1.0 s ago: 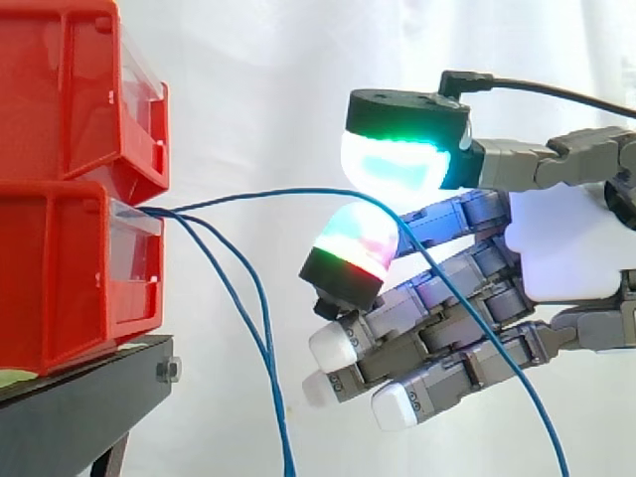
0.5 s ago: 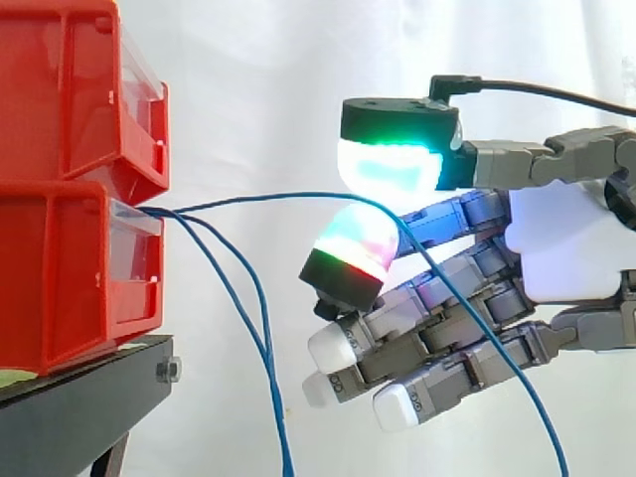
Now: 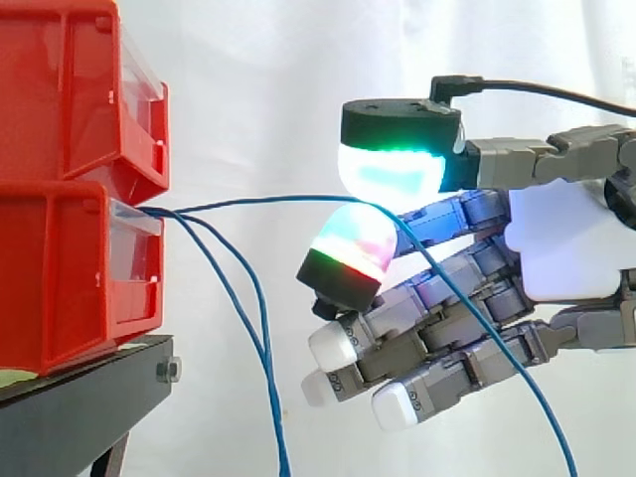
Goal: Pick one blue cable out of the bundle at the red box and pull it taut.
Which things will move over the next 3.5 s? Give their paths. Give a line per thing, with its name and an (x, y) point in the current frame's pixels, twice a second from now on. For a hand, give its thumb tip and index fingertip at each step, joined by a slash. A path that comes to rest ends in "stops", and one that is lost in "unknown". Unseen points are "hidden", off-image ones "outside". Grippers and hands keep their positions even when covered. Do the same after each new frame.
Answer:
blue cable: (405, 230) (400, 226) (402, 230) (402, 235) (399, 241) (399, 246) (399, 251) (399, 252)
five-fingered robot hand: (379, 200)/(366, 212) (382, 200)/(363, 209) (383, 205)/(366, 214) (387, 213)/(370, 222) (392, 224)/(374, 232) (394, 231)/(376, 239) (397, 239)/(379, 247) (397, 241)/(380, 248)

